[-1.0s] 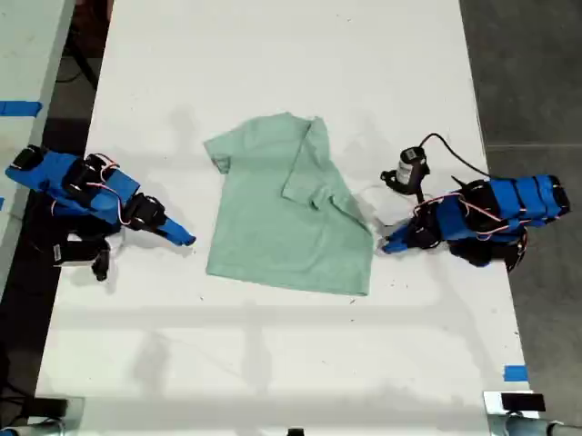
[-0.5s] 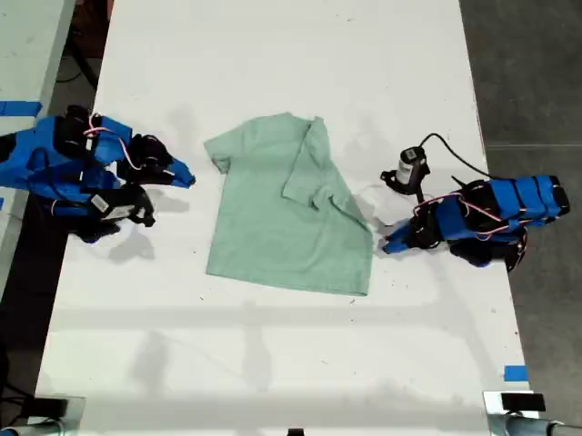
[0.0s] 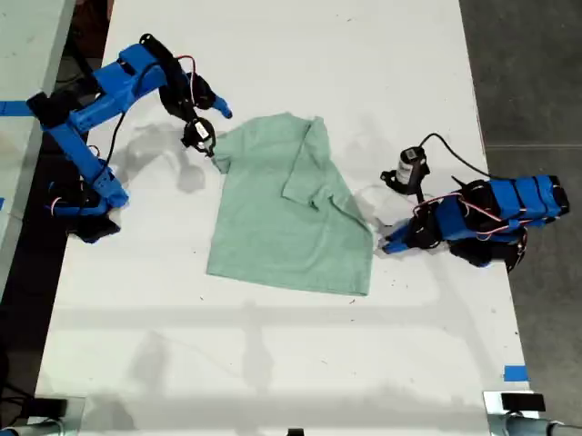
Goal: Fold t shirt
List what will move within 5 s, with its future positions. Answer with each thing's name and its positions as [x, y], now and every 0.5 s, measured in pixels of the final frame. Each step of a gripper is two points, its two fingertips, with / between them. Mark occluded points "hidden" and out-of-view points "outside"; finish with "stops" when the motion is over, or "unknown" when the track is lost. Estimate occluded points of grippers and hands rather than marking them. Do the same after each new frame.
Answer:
robot's left gripper: [207, 120]/[228, 115] [209, 143]/[228, 140] [202, 146]/[203, 146] [245, 107]/[246, 107] [283, 176]/[296, 178] [248, 110]/[263, 105] [213, 158]/[215, 156] [198, 182]/[198, 182] [198, 176]/[198, 176] [196, 170]/[198, 167] [196, 171]/[196, 170]

